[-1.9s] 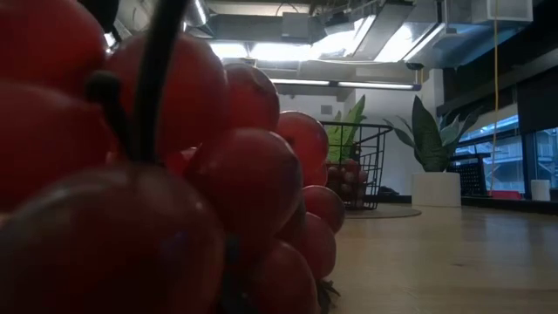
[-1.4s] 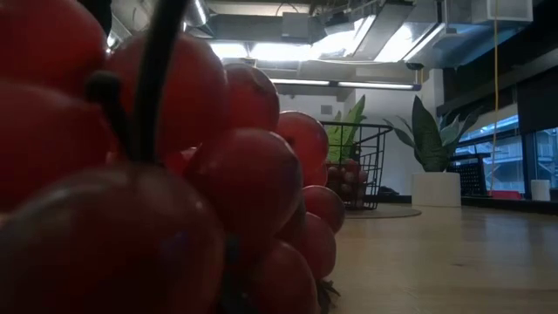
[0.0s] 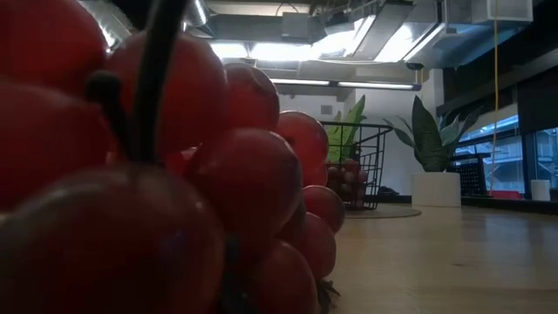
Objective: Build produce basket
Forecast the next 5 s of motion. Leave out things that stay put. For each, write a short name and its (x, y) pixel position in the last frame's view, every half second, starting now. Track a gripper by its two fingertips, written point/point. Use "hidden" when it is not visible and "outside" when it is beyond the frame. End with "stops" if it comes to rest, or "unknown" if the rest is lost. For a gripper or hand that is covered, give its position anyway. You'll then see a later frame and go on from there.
red grape bunch: (157, 173) (157, 173) (157, 173) (157, 173) (157, 173) (157, 173) (157, 173) (157, 173) (157, 173) (160, 172) (232, 121)
robot's left gripper: (154, 44)/(154, 44) (240, 44)/(240, 44) (253, 94)/(253, 94) (252, 98)/(252, 98) (247, 100)/(253, 98) (238, 58)/(244, 55) (218, 1)/outside outside outside outside outside
robot's right gripper: outside outside outside outside outside outside outside/(328, 2) (337, 48)/(277, 79) (341, 178)/(276, 191) (303, 179)/(285, 182) (295, 118)/(295, 118)

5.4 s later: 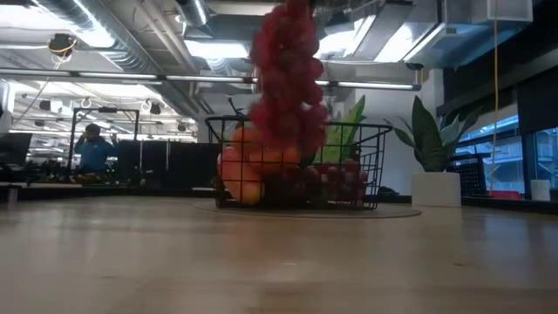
red grape bunch: (289, 80) (299, 102) (309, 124) (313, 138) (319, 152) (322, 160) stops
robot's left gripper: outside (195, 2)/outside (197, 3)/outside (196, 3)/outside (185, 4)/outside (177, 16)/(178, 15) outside outside outside outside outside
robot's right gripper: outside outside (321, 69)/(321, 69) (321, 92)/(320, 92) (325, 92)/(323, 94) (363, 45)/(362, 45) outside outside outside outside outside

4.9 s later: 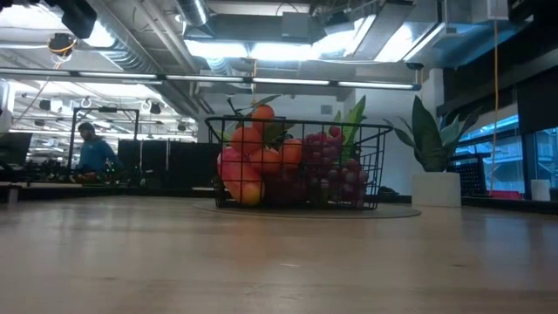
robot's left gripper: outside outside (115, 2)/(115, 2) (113, 11)/(113, 11) stops
robot's right gripper: outside outside (472, 17)/(472, 17) (470, 34)/(470, 34) stops

